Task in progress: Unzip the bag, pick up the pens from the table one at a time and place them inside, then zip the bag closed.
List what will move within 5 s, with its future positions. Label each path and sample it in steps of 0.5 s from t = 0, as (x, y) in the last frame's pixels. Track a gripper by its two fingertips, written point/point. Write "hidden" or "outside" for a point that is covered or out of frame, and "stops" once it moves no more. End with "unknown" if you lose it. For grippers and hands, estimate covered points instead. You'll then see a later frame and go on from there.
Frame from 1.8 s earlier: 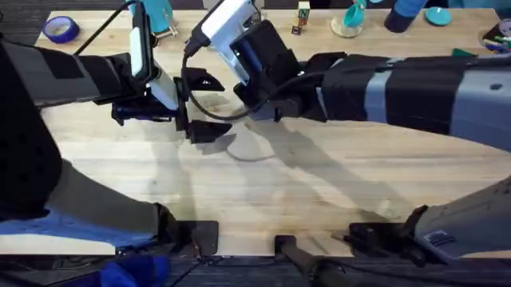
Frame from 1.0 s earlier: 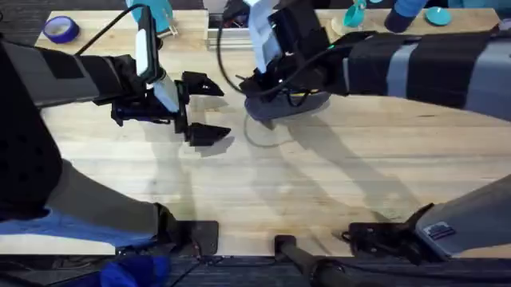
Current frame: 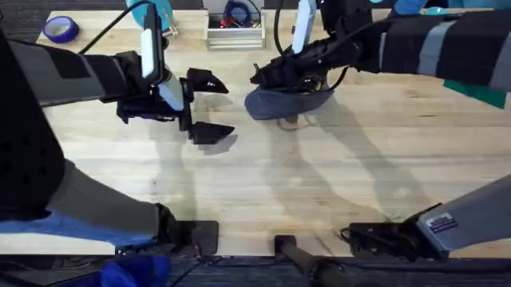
left gripper: (228, 92)/(235, 128) (243, 90)/(248, 125) (253, 82)/(257, 119) (255, 88)/(258, 114) (256, 94)/(260, 110) stops
right gripper: (260, 91)/(280, 93) (260, 91)/(280, 93) (260, 91)/(280, 93) (261, 92)/(280, 94) (261, 92)/(280, 94) (261, 92)/(280, 94) (268, 90)/(284, 92) (277, 87)/(290, 90) (287, 81)/(298, 86) (297, 74)/(305, 82) (306, 70)/(312, 78)

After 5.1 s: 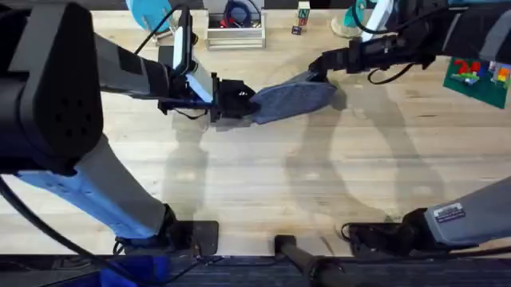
right gripper: (308, 69)/(313, 77) (334, 63)/(337, 65) (337, 67)/(340, 69) (338, 59)/(341, 61) (339, 44)/(337, 51) (346, 39)/(347, 51) (321, 58)/(325, 62) (313, 68)/(316, 75) (308, 76)/(312, 80) (297, 82)/(306, 85) (296, 84)/(305, 86)

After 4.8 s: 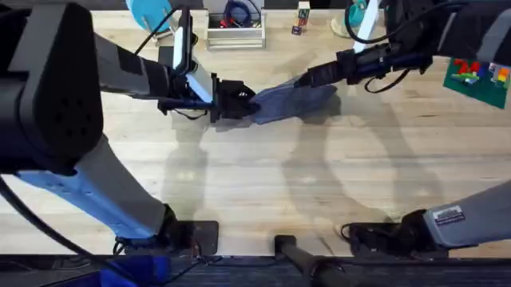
right gripper: (293, 84)/(303, 87) (300, 83)/(307, 86) (310, 70)/(310, 78) (310, 68)/(314, 79) (311, 77)/(315, 82) (312, 81)/(317, 85) (306, 85)/(314, 89) (299, 91)/(309, 94) (293, 95)/(305, 97) (287, 95)/(300, 97) (292, 87)/(301, 89)

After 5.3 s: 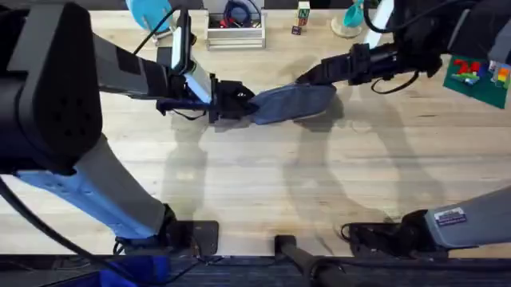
right gripper: (295, 81)/(302, 84) (296, 75)/(302, 77) (298, 69)/(302, 71) (301, 65)/(304, 68) (295, 73)/(303, 79) (282, 90)/(302, 94) (277, 90)/(306, 91) (270, 86)/(306, 86) (270, 86)/(304, 87) stops

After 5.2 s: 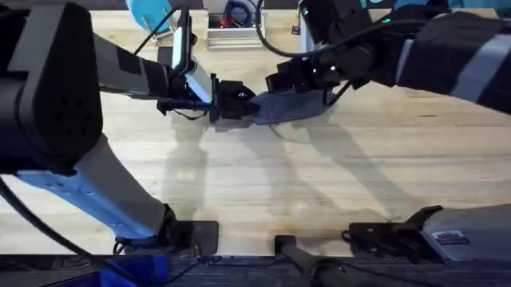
right gripper: (268, 85)/(301, 87) (267, 87)/(299, 88) (283, 86)/(295, 87) (287, 85)/(294, 87) (287, 84)/(293, 86) (286, 83)/(292, 84) (287, 82)/(292, 84) (290, 84)/(295, 86) (291, 85)/(296, 87) (301, 85)/(305, 87) (311, 85)/(314, 87)

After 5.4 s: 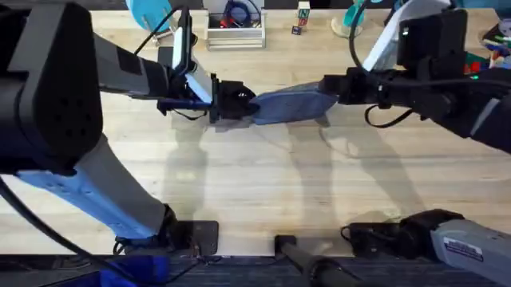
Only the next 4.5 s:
left gripper: (257, 97)/(260, 107) (258, 97)/(261, 107) (259, 97)/(262, 107) (259, 97)/(262, 107) (259, 97)/(262, 107) (259, 97)/(262, 107) (257, 92)/(261, 121) (246, 90)/(254, 123) (233, 89)/(246, 120) (225, 88)/(240, 119)
right gripper: (319, 85)/(322, 88) (335, 86)/(337, 88) (343, 92)/(346, 95) (348, 99)/(350, 102) (360, 111)/(364, 113) (368, 116)/(373, 118) (355, 116)/(381, 117) (356, 118)/(388, 120) (360, 120)/(395, 123) (363, 122)/(398, 124)

